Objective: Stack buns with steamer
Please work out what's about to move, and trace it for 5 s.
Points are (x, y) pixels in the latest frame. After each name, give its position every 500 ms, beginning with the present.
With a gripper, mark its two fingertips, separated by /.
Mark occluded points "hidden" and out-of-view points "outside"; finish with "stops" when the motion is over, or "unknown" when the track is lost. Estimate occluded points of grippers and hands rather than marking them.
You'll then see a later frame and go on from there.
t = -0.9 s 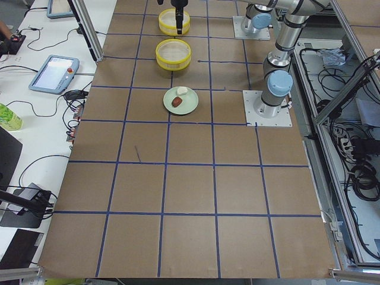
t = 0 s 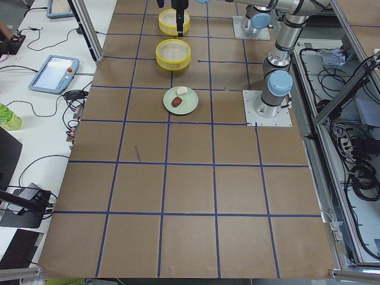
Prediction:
white bun: (182, 91) (182, 91) (182, 91) (181, 90) (177, 81) (175, 72) (176, 62) (176, 54) hidden hidden hidden
yellow steamer basket: (174, 22) (174, 22) (174, 22) (174, 22) (174, 22) (173, 20) (171, 16) (170, 13) (170, 23) (170, 32) (170, 39)
left gripper: (180, 36)/(180, 33) (179, 56)/(179, 52) (178, 76)/(178, 72) (176, 91)/(177, 87) (173, 82)/(173, 79) (171, 72)/(171, 69) (172, 62)/(172, 59) (172, 57)/(172, 53) (172, 75)/(173, 71) (172, 93)/(174, 88) (171, 105)/(174, 100)
right gripper: outside outside outside outside outside (175, 14)/(175, 10) outside outside outside outside (176, 31)/(176, 28)

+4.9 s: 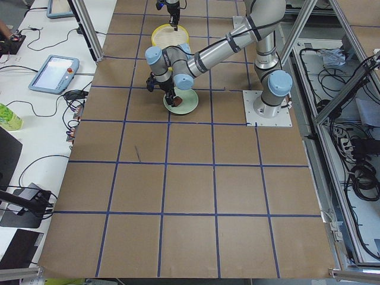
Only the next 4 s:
brown bun: (176, 102) (176, 98) (175, 95) (173, 85) (170, 68) (166, 50) (164, 48) stops
yellow steamer basket: (170, 39) (171, 40) (172, 42) (172, 43) stops
left gripper: (172, 106)/(174, 101) (171, 102)/(173, 97) (171, 98)/(173, 93) (169, 87)/(171, 83) (166, 69)/(168, 64) (163, 50)/(165, 46) (168, 40)/(169, 37) (174, 33)/(174, 30) (179, 34)/(179, 31)

